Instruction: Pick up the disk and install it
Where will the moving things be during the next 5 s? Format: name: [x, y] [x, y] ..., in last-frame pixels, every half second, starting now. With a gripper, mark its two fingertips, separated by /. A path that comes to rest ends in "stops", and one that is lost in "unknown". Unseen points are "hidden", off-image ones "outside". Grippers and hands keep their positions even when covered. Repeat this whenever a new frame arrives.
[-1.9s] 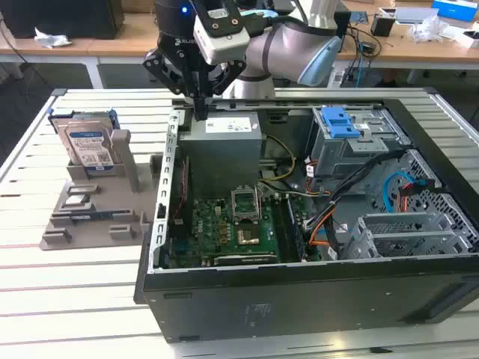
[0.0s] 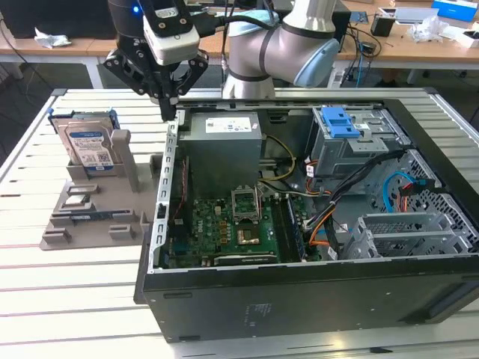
black two-finger gripper: [165, 120]/[171, 120] [159, 120]/[165, 120] [155, 120]/[161, 120] [150, 121]/[156, 120] [144, 121]/[150, 120] [139, 121]/[145, 120] [133, 121]/[139, 120] [128, 121]/[134, 120] [123, 121]/[129, 120] [117, 121]/[123, 120] [112, 121]/[118, 120]

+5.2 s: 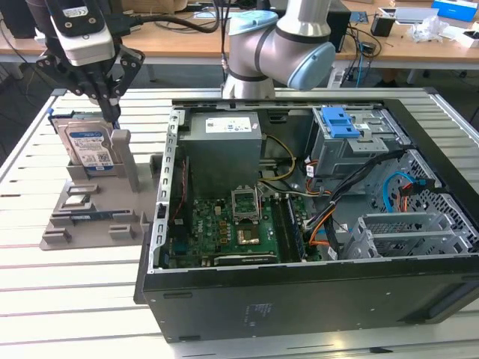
black two-finger gripper: [109, 121]/[115, 120] [104, 122]/[110, 120] [97, 122]/[103, 120] [89, 122]/[95, 121] [82, 122]/[88, 121] [76, 122]/[82, 121] [71, 122]/[77, 121] [66, 122]/[72, 121] [59, 123]/[65, 121] [55, 123]/[61, 121] [50, 123]/[56, 121]

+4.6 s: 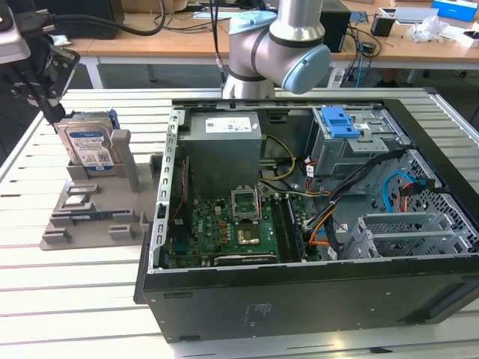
black two-finger gripper: [54, 123]/[60, 121] [49, 123]/[55, 121] [43, 123]/[49, 121] [36, 123]/[42, 121] [31, 123]/[37, 121] [27, 123]/[33, 121] [29, 119]/[35, 117] [31, 115]/[37, 113] [33, 111]/[39, 109] [34, 108]/[40, 107] [35, 107]/[41, 105]

